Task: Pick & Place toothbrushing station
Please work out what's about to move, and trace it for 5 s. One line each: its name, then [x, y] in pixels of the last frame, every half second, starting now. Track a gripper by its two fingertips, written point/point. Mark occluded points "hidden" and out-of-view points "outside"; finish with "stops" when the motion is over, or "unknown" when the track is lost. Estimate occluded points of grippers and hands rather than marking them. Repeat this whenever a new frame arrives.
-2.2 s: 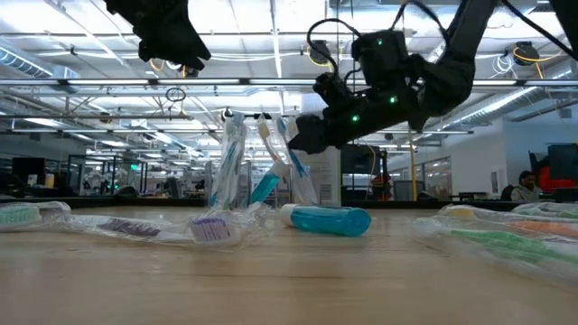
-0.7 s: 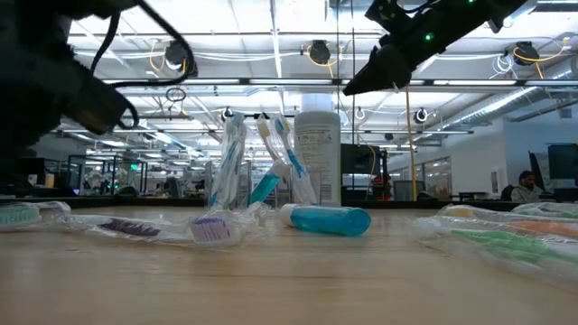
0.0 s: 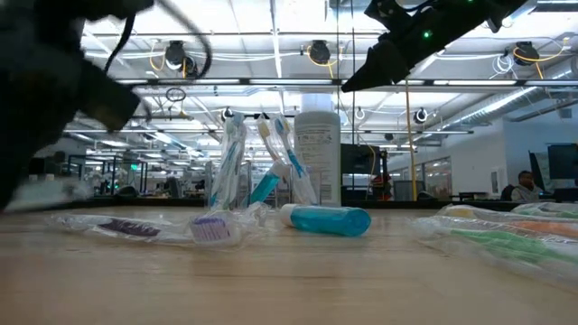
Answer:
wrapped green and white toothbrush: [22, 197] [110, 160] [198, 123] [225, 146] [231, 158] [234, 154] stops
wrapped green and white toothbrush: [547, 211] [547, 211] [547, 211] [547, 211] [547, 211] [547, 211] [546, 212] [542, 213] [507, 200] [370, 130] [353, 183]
wrapped blue and white toothbrush: [227, 161] [227, 161] [227, 161] [230, 161] [236, 160] [242, 160] stops
robot's left gripper: outside [196, 45]/[198, 44] [224, 60]/[225, 60] [230, 125]/[234, 124] [238, 148]/[242, 147] [236, 154]/[243, 153] [234, 120]/[242, 115] [233, 101]/[240, 95] stops
robot's right gripper: [347, 87]/[352, 83] [346, 86]/[352, 85] [342, 82]/[346, 86] [361, 109]/[365, 112] [408, 131]/[415, 134] [490, 154]/[505, 151] [515, 209]/[534, 209] [517, 222]/[524, 221] [473, 206]/[474, 206] [366, 92]/[366, 92] [315, 64]/[315, 64]

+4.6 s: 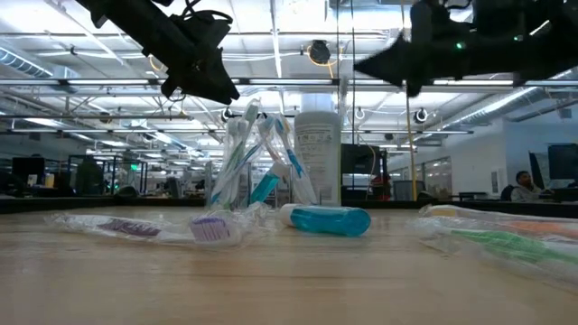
wrapped green and white toothbrush: [342, 116] [356, 200] [365, 216] [367, 216] [371, 217] [361, 197] [333, 158] [308, 127] [311, 140] [314, 152] [315, 160]
robot's left gripper: [233, 102]/[239, 97] [233, 102]/[239, 97] [232, 103]/[239, 98] [232, 103]/[239, 98] [233, 102]/[239, 98] [232, 103]/[239, 99] [232, 103]/[239, 98] [232, 102]/[239, 98] [232, 102]/[239, 98] [235, 103]/[241, 96] [233, 96]/[235, 81]
robot's right gripper: [355, 68]/[355, 68] [308, 92]/[308, 92] [348, 144]/[354, 146] [377, 188]/[390, 195] [354, 202]/[361, 207] [344, 179]/[344, 180] [323, 72]/[323, 72] [320, 86]/[320, 86] [322, 119]/[322, 119] [320, 130]/[323, 131] [333, 76]/[337, 78]

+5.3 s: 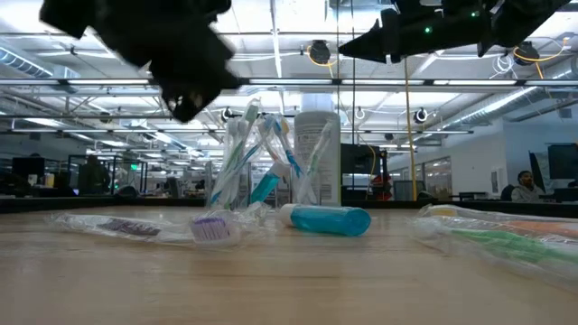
wrapped purple and white toothbrush: [146, 228] [157, 234] [181, 226] [205, 219] [224, 213] [224, 213] [221, 211] [194, 207] [153, 201] [125, 200] [116, 205]
wrapped orange and white toothbrush: [244, 222] [247, 224] [248, 225] [249, 226] [251, 227] [253, 227] [253, 226] [244, 216] [230, 201] [223, 188] [227, 178]
robot's left gripper: [238, 84]/[229, 57] [143, 299]/[106, 308] [187, 175]/[185, 175] outside [268, 78]/[265, 68] [283, 196]/[285, 189] [277, 189]/[289, 179] [248, 216]/[261, 209] [249, 216]/[249, 216] [271, 136]/[271, 136] [251, 70]/[251, 70]
robot's right gripper: [342, 51]/[346, 53] [343, 53]/[347, 53] [344, 59]/[347, 59] [345, 66]/[348, 67] [347, 74]/[350, 77] [349, 80]/[352, 82] stops

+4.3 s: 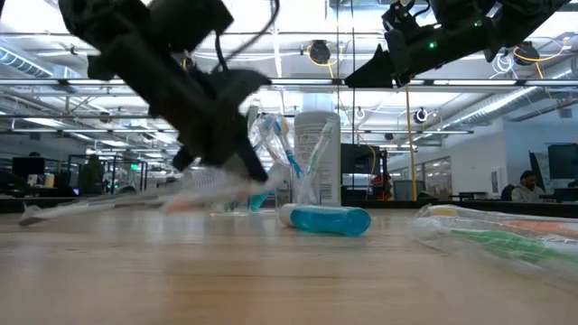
wrapped purple and white toothbrush: [128, 198] [119, 203] [110, 208] [101, 213] stops
wrapped orange and white toothbrush: [221, 191] [225, 182] [229, 172] [233, 162] [231, 162] [229, 161] [227, 160] [223, 160] [219, 160] hidden hidden
robot's left gripper: [266, 181]/[266, 181] [258, 79]/[258, 79] [255, 97]/[255, 97] [260, 114]/[260, 114] [238, 118]/[238, 118] [240, 129]/[243, 131] [238, 108]/[252, 113] [279, 59]/[276, 51] [291, 164]/[278, 162] [300, 216]/[288, 220] [294, 221]/[289, 222]
robot's right gripper: [349, 81]/[352, 83] [349, 82]/[352, 84] [349, 82]/[352, 84] [349, 82]/[352, 84] [349, 81]/[352, 84] [351, 86]/[353, 89] [360, 102]/[362, 106] [368, 111]/[370, 116] [363, 99]/[365, 105] stops

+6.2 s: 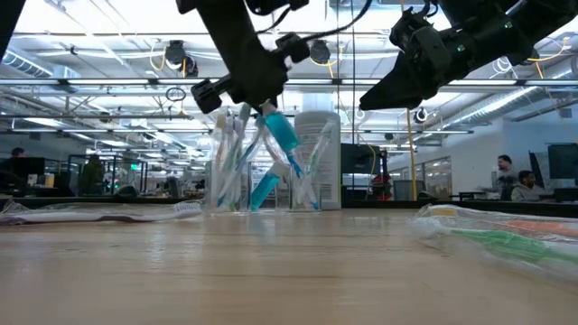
small blue mouthwash bottle: [279, 126] [254, 136] [255, 151] [256, 157] [264, 168] [265, 168] [262, 170] [259, 175] [260, 175] [261, 183] [261, 183]
wrapped blue and white toothbrush: [242, 161] [229, 162] [231, 162] [232, 162] [238, 161] [243, 160] [244, 159] [241, 161] stops
robot's left gripper: [273, 106]/[264, 111] [253, 115]/[242, 118] [253, 130]/[242, 133] [256, 133]/[237, 138] [287, 128]/[267, 141] [290, 112]/[280, 121] [294, 121]/[289, 123] [277, 136]/[273, 144] [277, 137]/[272, 142] [273, 130]/[269, 137] [270, 146]/[266, 152]

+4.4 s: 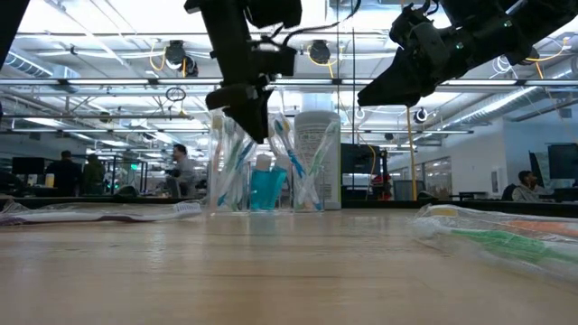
robot's left gripper: [266, 137]/[261, 143] [278, 141]/[274, 146] [264, 148]/[261, 155] [263, 140]/[260, 147] [305, 120]/[307, 122] [294, 144]/[294, 150] [282, 150]/[281, 156] [271, 150]/[269, 157] [266, 137]/[264, 144] [272, 120]/[273, 122] [280, 140]/[280, 145]

